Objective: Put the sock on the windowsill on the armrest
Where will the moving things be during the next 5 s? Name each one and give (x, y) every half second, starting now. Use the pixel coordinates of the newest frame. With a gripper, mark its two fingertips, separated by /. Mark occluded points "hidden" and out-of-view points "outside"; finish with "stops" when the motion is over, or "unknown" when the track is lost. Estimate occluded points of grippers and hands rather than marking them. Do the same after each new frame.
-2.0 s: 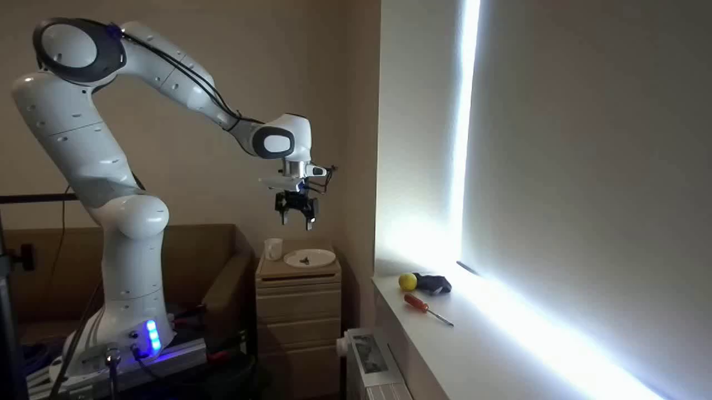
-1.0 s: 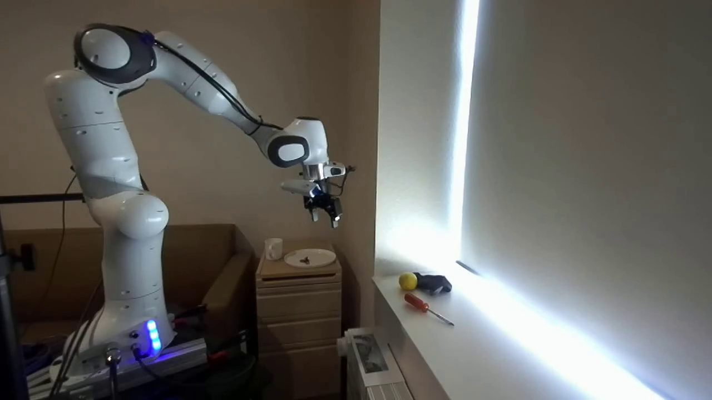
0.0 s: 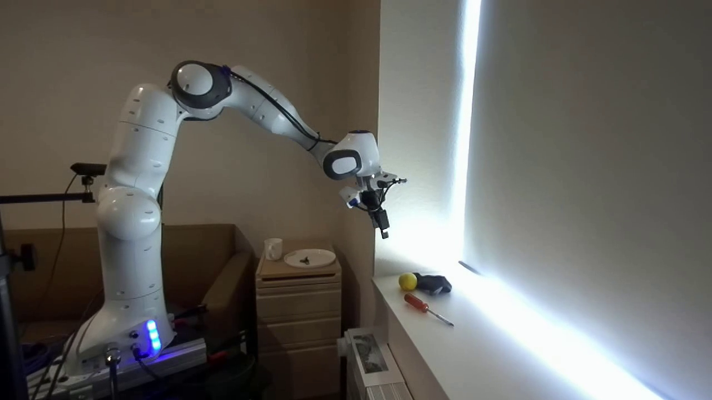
dark sock: (433, 283) (433, 283) (433, 283) (433, 283) (433, 283) (433, 283) (433, 283) (433, 284) (434, 284) (436, 280) (447, 257)
gripper: (386, 237)/(377, 228) (412, 251)/(412, 240) (416, 257)/(414, 248) (414, 272)/(421, 261) (429, 266)/(438, 254) (430, 265)/(436, 252) (430, 283)/(438, 270) (427, 287)/(435, 275) (428, 292)/(433, 284) (431, 288)/(432, 286) (443, 271)/(443, 270)

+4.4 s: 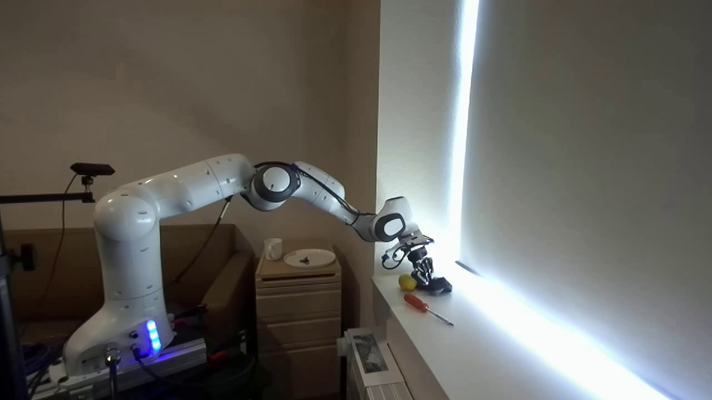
dark sock: (434, 284) (445, 262) (456, 239) (453, 221) (443, 214) (427, 229) (389, 257) (348, 276) (322, 284) (286, 289) (234, 291)
gripper: (430, 289)/(432, 286) (439, 278)/(439, 277) (462, 232)/(462, 232) (450, 203)/(450, 202) (441, 201)/(440, 201) (431, 209)/(430, 208) (382, 249)/(381, 249) (339, 267)/(338, 267) (327, 266)/(326, 265) (285, 272)/(284, 272) (229, 278)/(228, 278)

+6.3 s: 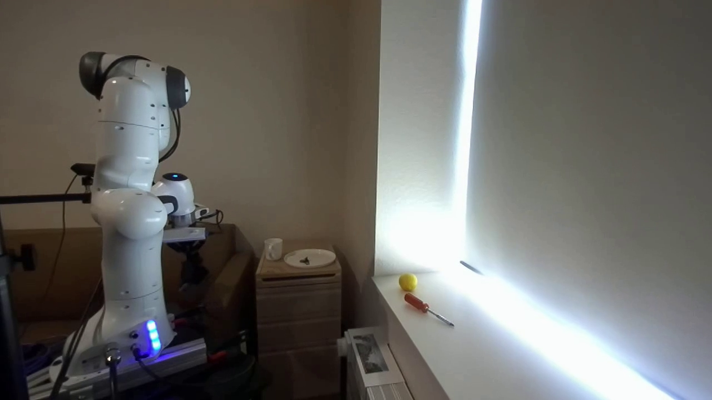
dark sock: (194, 271) (200, 260) (211, 258) (236, 260) (232, 272) (229, 278) (225, 281) (221, 284) stops
gripper: (192, 258)/(190, 258) (196, 244)/(195, 244) (210, 242)/(209, 242) (236, 244)/(235, 244) (231, 259)/(230, 259) (229, 264)/(228, 264) (217, 268)/(216, 268) (220, 278)/(219, 277) (218, 282)/(216, 281) (224, 279)/(211, 274) (217, 275)/(196, 268)

